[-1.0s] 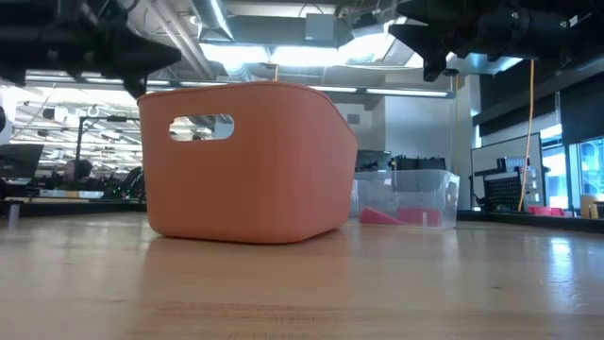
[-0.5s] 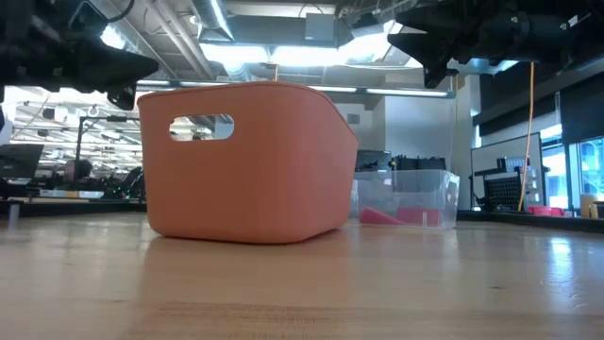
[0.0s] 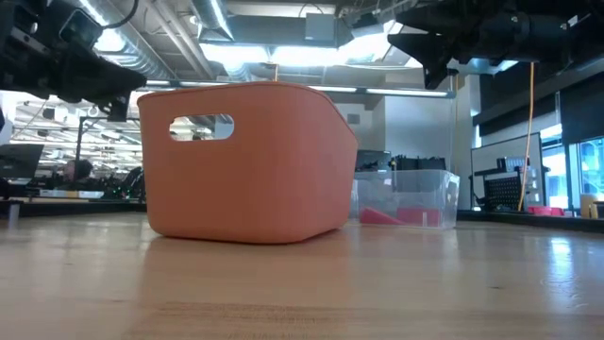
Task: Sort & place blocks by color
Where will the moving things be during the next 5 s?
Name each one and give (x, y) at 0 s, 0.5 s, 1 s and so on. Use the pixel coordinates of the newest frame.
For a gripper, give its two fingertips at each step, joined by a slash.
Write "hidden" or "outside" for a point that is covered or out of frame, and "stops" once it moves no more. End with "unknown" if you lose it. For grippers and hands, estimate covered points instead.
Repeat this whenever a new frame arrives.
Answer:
robot's right gripper: (395, 19)/(388, 38) (394, 19)/(387, 38) (440, 20)/(440, 21) (485, 20)/(485, 20) (475, 40)/(475, 40) (469, 86)/(469, 86) (474, 86)/(474, 86) stops

